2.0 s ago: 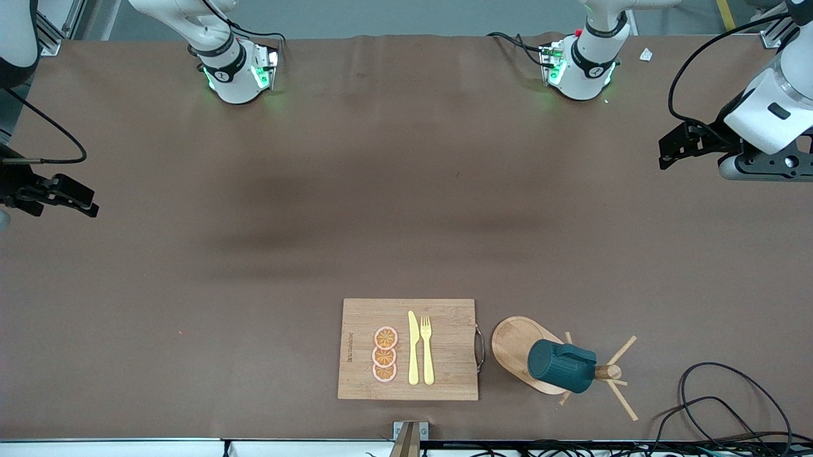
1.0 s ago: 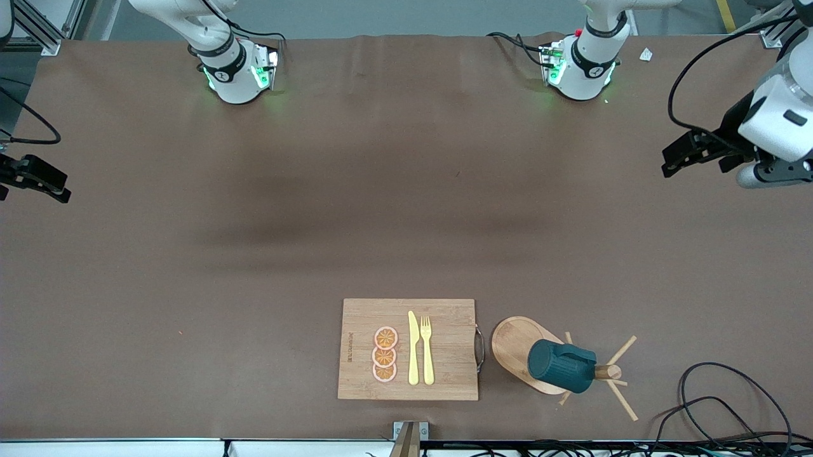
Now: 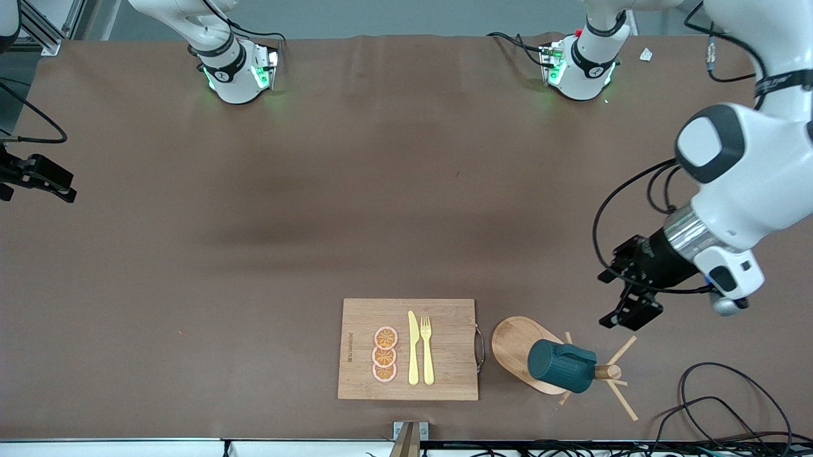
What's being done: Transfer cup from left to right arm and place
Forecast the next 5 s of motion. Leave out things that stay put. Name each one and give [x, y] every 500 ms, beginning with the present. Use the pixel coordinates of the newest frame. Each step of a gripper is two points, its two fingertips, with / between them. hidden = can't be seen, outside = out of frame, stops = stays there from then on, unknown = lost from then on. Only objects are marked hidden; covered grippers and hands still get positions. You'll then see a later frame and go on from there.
dark teal cup: [561, 366] [561, 366] [561, 366] [561, 366] [561, 366] [560, 367] [550, 367] [514, 338] [465, 308] [415, 278] [384, 255]
robot's left gripper: [606, 323]/[604, 281] [590, 353]/[581, 311] [586, 368]/[575, 326] [566, 377]/[557, 336] [565, 384]/[556, 344] [563, 384]/[555, 349] [558, 384]/[550, 350] [510, 355]/[514, 323] [442, 308]/[465, 287] [387, 273]/[418, 262] [370, 257]/[401, 250]

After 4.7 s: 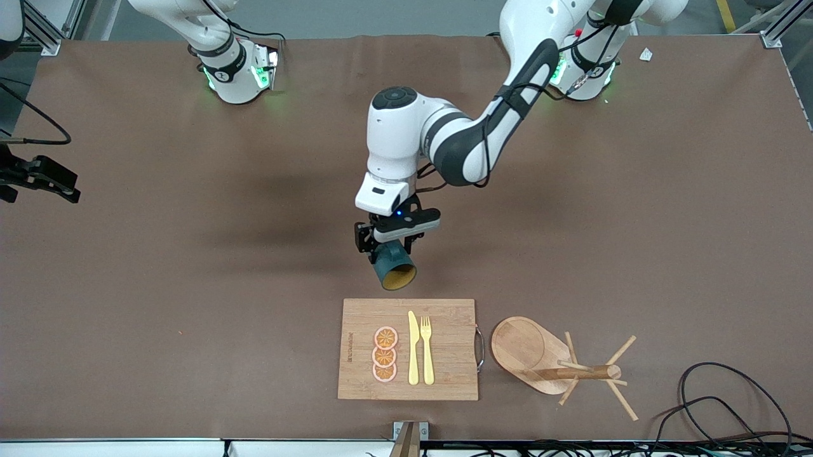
dark teal cup: [394, 265] [377, 248] [366, 233] [360, 220] [360, 209] [360, 202] stops
robot's left gripper: [373, 261]/[405, 252] [362, 248]/[393, 243] [346, 227]/[376, 222] [347, 219]/[375, 215] [347, 211]/[375, 209] [348, 203]/[375, 200] [336, 178]/[367, 175] [329, 137]/[363, 126] [381, 165]/[419, 143] [501, 237]/[542, 211] [589, 252]/[638, 233]
robot's right gripper: [17, 197]/[75, 198] [20, 195]/[78, 195] [20, 194]/[77, 194] [20, 192]/[78, 192] [21, 191]/[79, 191] [23, 191]/[80, 191] [23, 191]/[80, 190] [45, 190]/[98, 188] [111, 206]/[155, 205] [195, 195]/[236, 196] [267, 193]/[303, 197]

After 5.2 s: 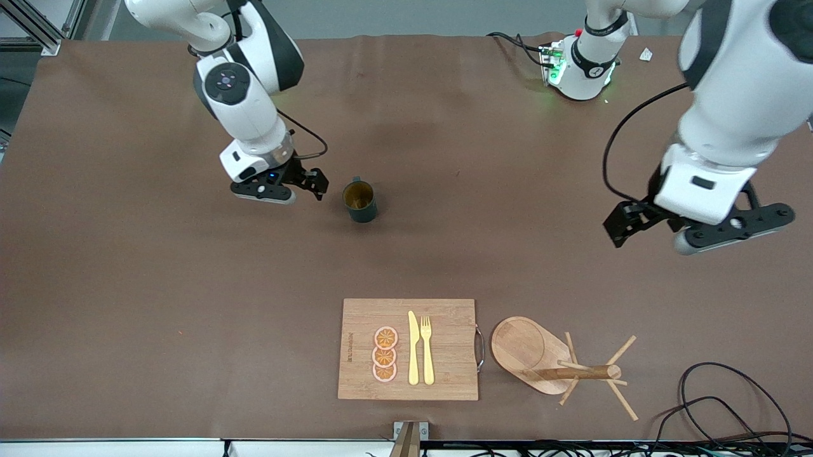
dark teal cup: [361, 201] [361, 201] [361, 201] [361, 201] [361, 201] [361, 201] [361, 201] [361, 202] [362, 204] [329, 208] [295, 212]
robot's left gripper: [617, 243]/[669, 229] [672, 199]/[724, 188] [700, 174]/[756, 171] [703, 165]/[758, 162] [696, 162]/[752, 159] [696, 165]/[752, 162] [698, 167]/[754, 164] [705, 169]/[760, 164] [708, 173]/[762, 166] [688, 175]/[742, 170] [664, 182]/[717, 180]
robot's right gripper: [283, 192]/[319, 197] [318, 186]/[352, 190] [326, 188]/[359, 193] [325, 190]/[358, 195] [326, 193]/[358, 199] [332, 196]/[355, 201] [338, 197]/[353, 201] [342, 197]/[351, 199] [347, 198]/[348, 199] [331, 204]/[333, 204] [293, 209]/[295, 208]

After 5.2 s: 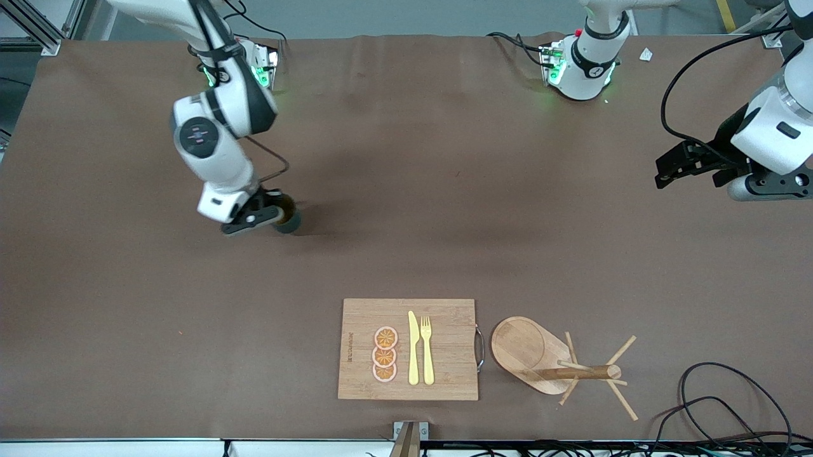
dark teal cup: [282, 213] [251, 212] [221, 212] [194, 211] stops
robot's right gripper: [266, 218]/[267, 217] [212, 221]/[214, 220] [178, 221]/[178, 220] [181, 222]/[182, 221] [184, 224]/[184, 223] [181, 227]/[187, 215] [166, 233]/[185, 203] [96, 218]/[132, 195] [65, 216]/[110, 206] [23, 195]/[73, 194] [28, 182]/[77, 190]

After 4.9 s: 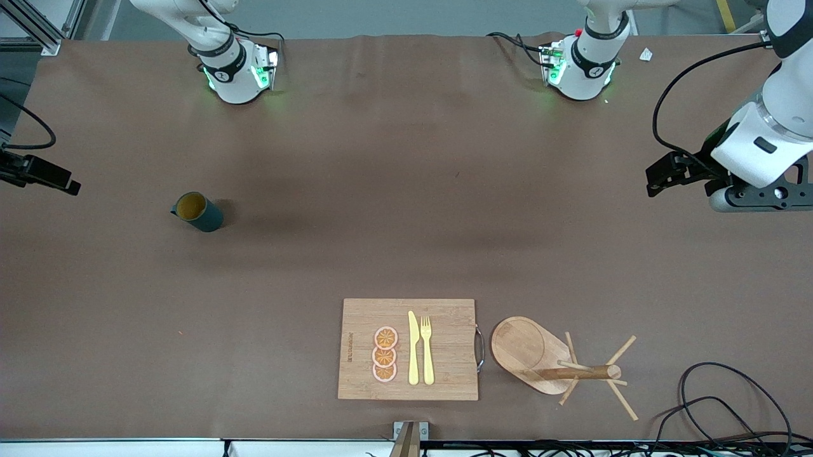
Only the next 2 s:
robot's left gripper: [651, 193]/[704, 192] [646, 192]/[699, 191] [648, 189]/[701, 189] [654, 182]/[708, 181] [665, 175]/[720, 176]
robot's right gripper: [28, 182]/[76, 189] [26, 187]/[74, 195] [35, 196]/[84, 202] [43, 192]/[93, 197] [48, 185]/[98, 188]

